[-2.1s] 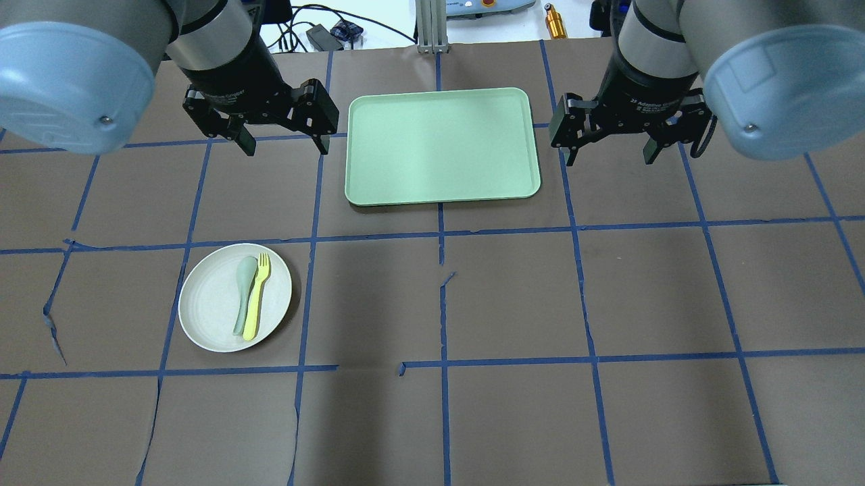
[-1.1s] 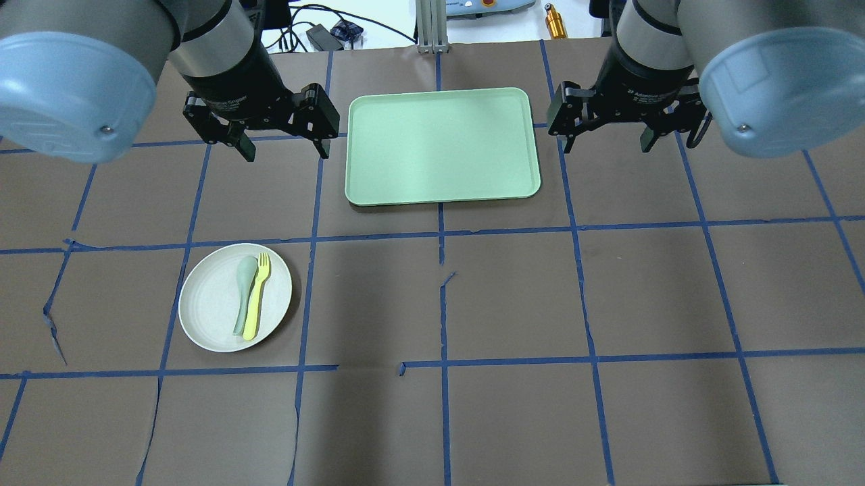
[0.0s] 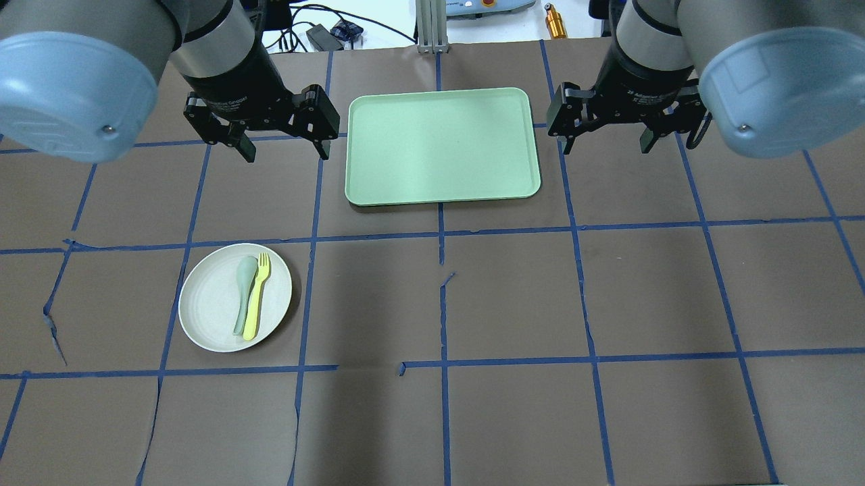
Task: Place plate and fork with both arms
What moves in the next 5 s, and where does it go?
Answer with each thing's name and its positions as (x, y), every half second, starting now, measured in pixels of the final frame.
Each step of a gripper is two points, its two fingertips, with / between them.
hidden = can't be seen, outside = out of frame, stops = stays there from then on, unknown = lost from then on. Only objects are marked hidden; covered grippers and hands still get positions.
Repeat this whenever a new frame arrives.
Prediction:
white round plate: (235, 297) (235, 297) (235, 297) (235, 297) (233, 291) (258, 243) (358, 150) (430, 130) (443, 137) stops
yellow plastic fork: (257, 296) (257, 296) (257, 296) (257, 296) (254, 290) (280, 243) (373, 150) (440, 132) (453, 138) stops
pale green spoon: (245, 292) (245, 292) (245, 292) (245, 292) (240, 287) (266, 242) (358, 157) (426, 137) (439, 144) stops
robot's left gripper: (255, 156)/(323, 153) (220, 168)/(284, 166) (164, 248)/(207, 247) (169, 294)/(198, 294) (183, 297)/(189, 297) (203, 245)/(205, 245) (305, 157)/(307, 156) (382, 130)/(384, 129) (396, 143)/(398, 142) (366, 133)/(391, 127) (268, 145)/(325, 141)

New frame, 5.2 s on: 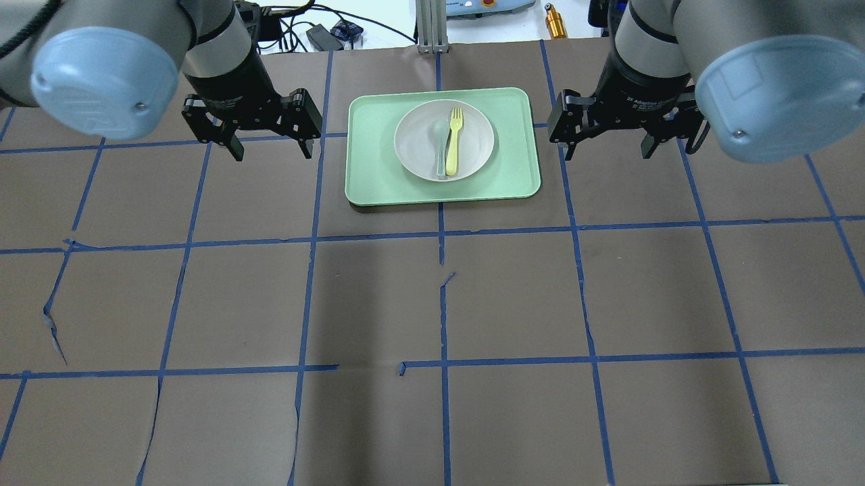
robot's left gripper: (244, 156)/(307, 153) (227, 194)/(296, 190) (227, 200)/(296, 196) (231, 207)/(299, 203) (236, 206)/(302, 202) stops
robot's right gripper: (570, 154)/(642, 153) (569, 154)/(639, 153) (516, 117)/(577, 112) (451, 103)/(497, 104) (442, 122)/(481, 124) (453, 134)/(484, 134) (452, 138)/(483, 139) (452, 147)/(483, 147) (449, 149)/(479, 149) (450, 153)/(475, 154) (453, 154)/(472, 155)

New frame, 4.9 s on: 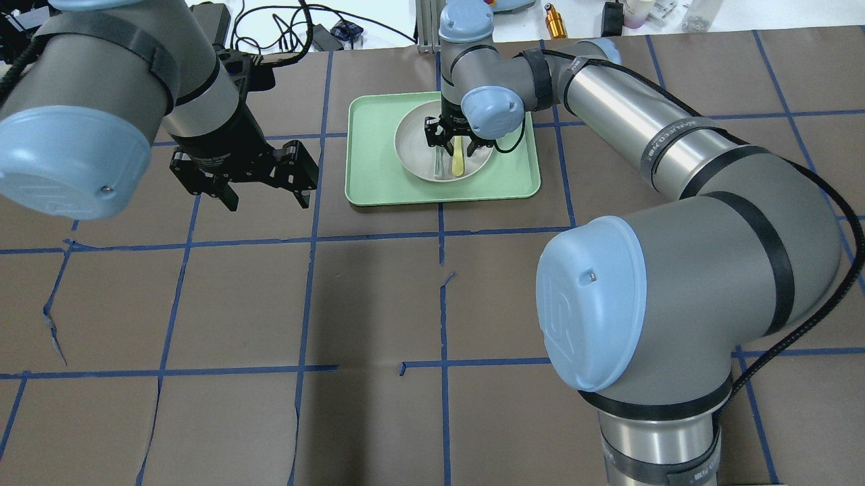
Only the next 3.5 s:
yellow plastic fork: (457, 142) (459, 141) (463, 137) (483, 134) (511, 135) (509, 143) stops
robot's right gripper: (453, 154)/(472, 155) (459, 153)/(466, 153) (462, 151)/(467, 151) (483, 142)/(489, 142) (511, 146)/(516, 145) (506, 150)/(519, 149) (509, 145)/(553, 138) (576, 144)/(637, 137)

